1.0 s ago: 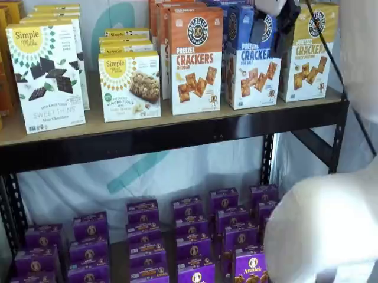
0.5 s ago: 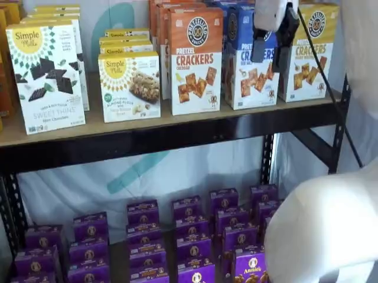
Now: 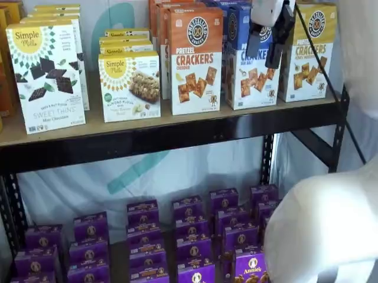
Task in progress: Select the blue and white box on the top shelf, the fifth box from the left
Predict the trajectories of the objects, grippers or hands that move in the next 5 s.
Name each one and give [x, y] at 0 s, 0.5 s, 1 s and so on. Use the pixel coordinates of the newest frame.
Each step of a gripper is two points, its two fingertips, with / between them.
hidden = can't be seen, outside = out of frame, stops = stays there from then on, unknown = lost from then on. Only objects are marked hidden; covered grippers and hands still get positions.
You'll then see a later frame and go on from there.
robot gripper: [251, 56]/[272, 67] [243, 41]/[262, 56] [236, 24]/[251, 41] [235, 6]/[247, 23] [233, 0]/[244, 13] [234, 1]/[244, 16] [238, 4]/[249, 20] [242, 8]/[253, 24] [245, 14]/[256, 29] [248, 19]/[259, 33] [250, 22]/[261, 35]

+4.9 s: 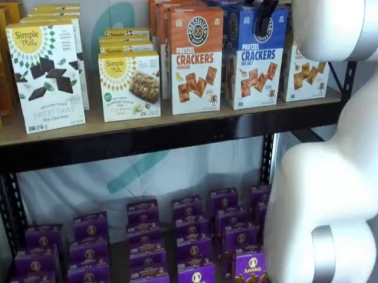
blue and white pretzel crackers box: [255, 57] [255, 57] [255, 57] [255, 57] [256, 56] [257, 56] [260, 56] [269, 61] [277, 82] [285, 102] [289, 114]
robot gripper: [250, 21]/[261, 35] [252, 24]/[262, 36] [253, 27]/[261, 38] [253, 27]/[260, 38] [254, 26]/[261, 37] [256, 25]/[262, 36] [260, 24]/[267, 35] [269, 28]/[276, 39] [277, 49]/[285, 61] [285, 70]/[294, 83] [290, 83]/[299, 96]

